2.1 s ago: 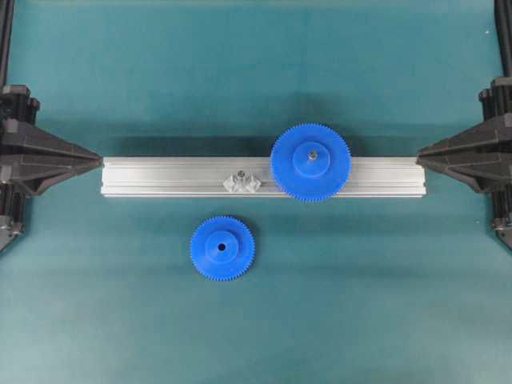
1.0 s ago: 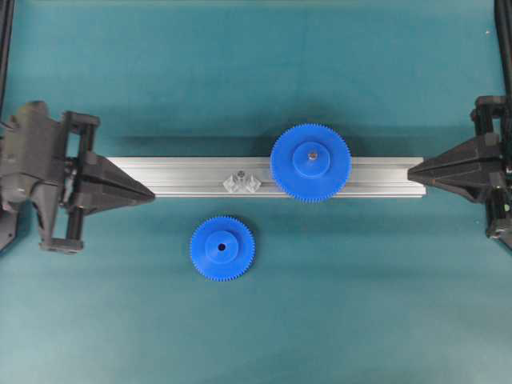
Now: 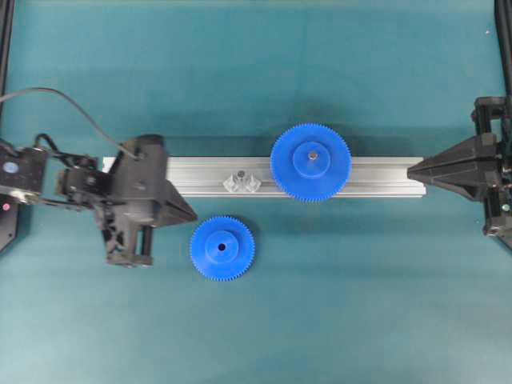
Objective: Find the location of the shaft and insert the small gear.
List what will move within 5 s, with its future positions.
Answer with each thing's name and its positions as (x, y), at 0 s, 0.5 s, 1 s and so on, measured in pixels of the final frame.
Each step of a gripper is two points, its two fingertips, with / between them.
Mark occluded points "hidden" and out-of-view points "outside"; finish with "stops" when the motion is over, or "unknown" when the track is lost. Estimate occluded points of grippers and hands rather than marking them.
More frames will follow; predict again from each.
robot's left gripper: (192, 218)/(191, 222) (205, 225)/(205, 229) (213, 231)/(213, 234) (222, 239)/(222, 243) (223, 242)/(223, 245) (223, 241)/(222, 245) (222, 237)/(221, 248) (229, 218)/(225, 270) (229, 218)/(226, 271) (228, 220)/(225, 272) (227, 222)/(223, 272)

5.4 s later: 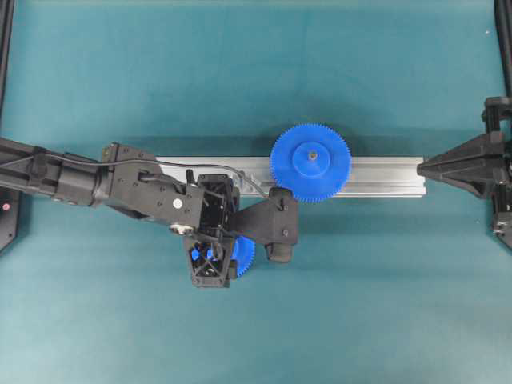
small blue gear: (222, 248) (222, 248) (222, 248) (222, 248) (222, 247) (226, 241) (230, 235) (226, 227) (230, 207) (241, 187) (244, 176)
robot's left gripper: (229, 218)/(226, 268) (228, 219)/(224, 269) (224, 219)/(221, 267) (222, 229)/(219, 265) (225, 229)/(222, 264) (232, 223)/(228, 260) (235, 213)/(231, 251) (228, 200)/(225, 240) (233, 180)/(228, 221) (242, 156)/(238, 197) (248, 148)/(245, 187)

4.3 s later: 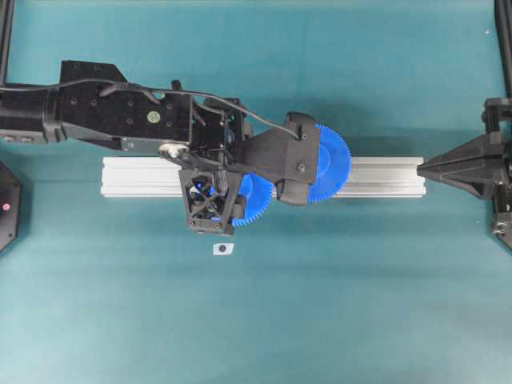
small blue gear: (239, 191) (243, 180) (246, 171) stops
robot's left gripper: (239, 163)/(234, 204) (248, 144)/(245, 183) (249, 149)/(246, 187) (248, 152)/(244, 190) (244, 154)/(241, 191) (238, 154)/(235, 190) (241, 147)/(238, 183) stops

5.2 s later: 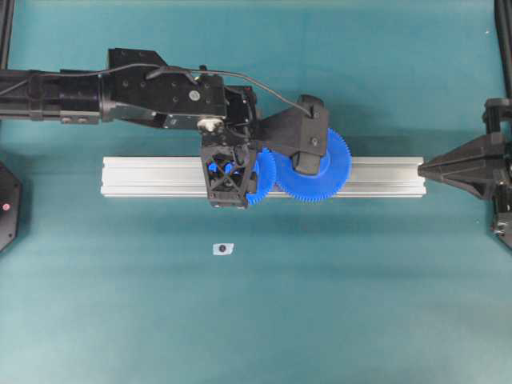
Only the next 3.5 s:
robot's left gripper: (244, 144)/(241, 181) (252, 142)/(247, 190) (251, 139)/(245, 189) (247, 139)/(241, 189) (247, 136)/(241, 187) (243, 136)/(237, 186) stops

